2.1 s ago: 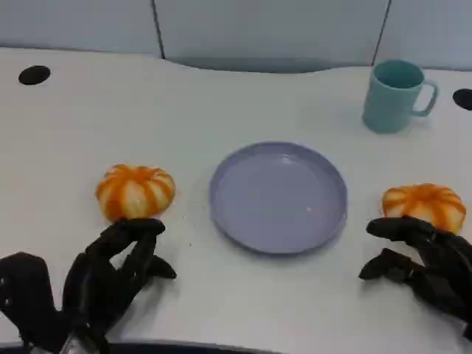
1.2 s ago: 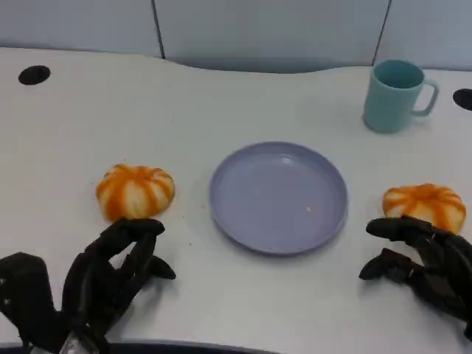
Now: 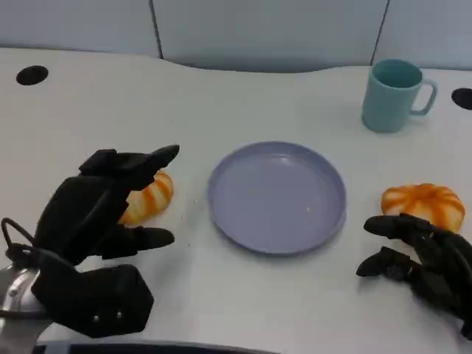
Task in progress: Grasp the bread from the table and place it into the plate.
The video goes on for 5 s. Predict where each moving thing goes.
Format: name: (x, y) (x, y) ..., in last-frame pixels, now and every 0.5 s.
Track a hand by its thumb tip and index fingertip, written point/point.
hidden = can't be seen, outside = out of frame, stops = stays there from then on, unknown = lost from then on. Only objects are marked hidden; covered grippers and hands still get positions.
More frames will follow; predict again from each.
orange-striped round bread: (135, 193) (135, 193) (135, 193) (135, 193) (135, 194) (134, 196) (133, 198) (131, 200) (128, 197) (132, 180) (155, 154)
left robot hand: (173, 238)/(178, 148) (155, 223)/(169, 137) (147, 220)/(160, 143) (143, 219)/(150, 154) (140, 219)/(144, 163) (139, 221)/(145, 169) (139, 223)/(146, 175) (137, 224)/(145, 179) (134, 220)/(141, 177) (137, 205)/(143, 163) (158, 180)/(163, 140)

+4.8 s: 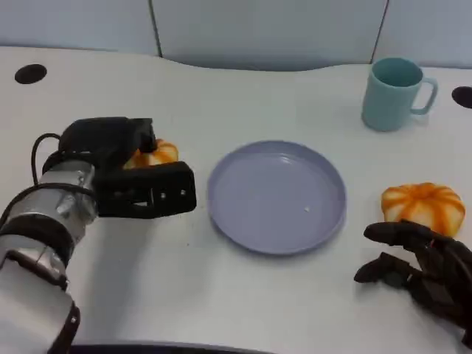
orange-striped round bread: (142, 164) (176, 139) (225, 142) (265, 153) (279, 167) (280, 183) (279, 199) (279, 212) stops
left robot hand: (145, 190)/(150, 149) (177, 165)/(182, 127) (223, 168)/(231, 130) (260, 179)/(272, 141) (273, 193)/(287, 154) (273, 201)/(289, 159) (271, 208)/(290, 161) (268, 211)/(291, 159) (261, 202)/(285, 141) (257, 188)/(271, 117) (244, 169)/(249, 96)
right robot hand: (355, 279)/(365, 233) (355, 279)/(364, 233) (353, 276)/(364, 231) (349, 274)/(361, 229) (346, 274)/(358, 230) (344, 274)/(356, 230) stops

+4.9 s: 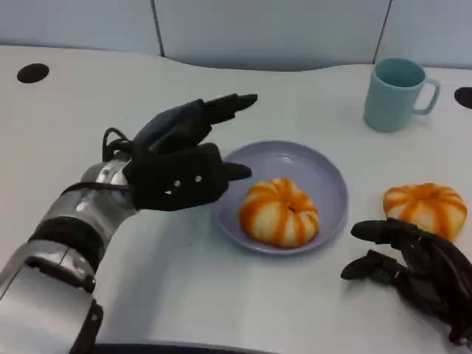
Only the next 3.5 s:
left robot hand: (250, 173)/(256, 97) (218, 153)/(221, 91) (197, 153)/(182, 108) (178, 190)/(156, 143) (168, 234)/(147, 185) (163, 272)/(147, 221) (166, 282)/(153, 230) (167, 281)/(156, 228)
right robot hand: (342, 276)/(353, 231) (344, 276)/(353, 230) (344, 276)/(353, 230) (345, 276)/(354, 230) (346, 279)/(355, 232) (346, 281)/(353, 234) (349, 283)/(355, 234) (352, 281)/(358, 233)

